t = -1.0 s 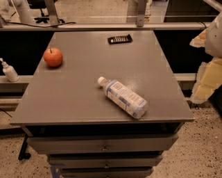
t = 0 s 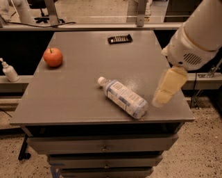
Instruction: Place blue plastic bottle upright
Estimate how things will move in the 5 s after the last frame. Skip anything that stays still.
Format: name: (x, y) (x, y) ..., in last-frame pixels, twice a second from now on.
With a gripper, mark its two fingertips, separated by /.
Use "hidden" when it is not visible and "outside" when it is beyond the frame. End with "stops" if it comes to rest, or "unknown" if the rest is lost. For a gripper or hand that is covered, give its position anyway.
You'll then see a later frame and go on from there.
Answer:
clear plastic bottle with blue and white label: (124, 98) (124, 98) (124, 98) (124, 98) (124, 98) (125, 96) (126, 90) (122, 77) (114, 63) (111, 55) (109, 52)
robot gripper with yellow fingers: (156, 105)/(163, 52) (122, 108)/(139, 61) (104, 111)/(125, 67) (97, 112)/(119, 74) (103, 110)/(123, 81) (112, 103)/(121, 89) (113, 97)/(122, 83) (107, 81)/(117, 69) (100, 65)/(109, 54) (97, 58)/(106, 47) (94, 54)/(104, 44)

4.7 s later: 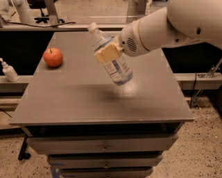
clear plastic bottle with blue and white label: (111, 56) (108, 51) (103, 48) (97, 48) (93, 53) (90, 58) (89, 61) (89, 63) stops
robot gripper with yellow fingers: (97, 58)/(106, 47) (93, 53)/(103, 42) (88, 49)/(100, 38) (84, 49)/(98, 37) (81, 53)/(97, 42) (78, 57)/(94, 47) (77, 60)/(93, 49) (77, 62)/(94, 50) (77, 62)/(94, 51) (74, 68)/(100, 51) (70, 81)/(112, 51)

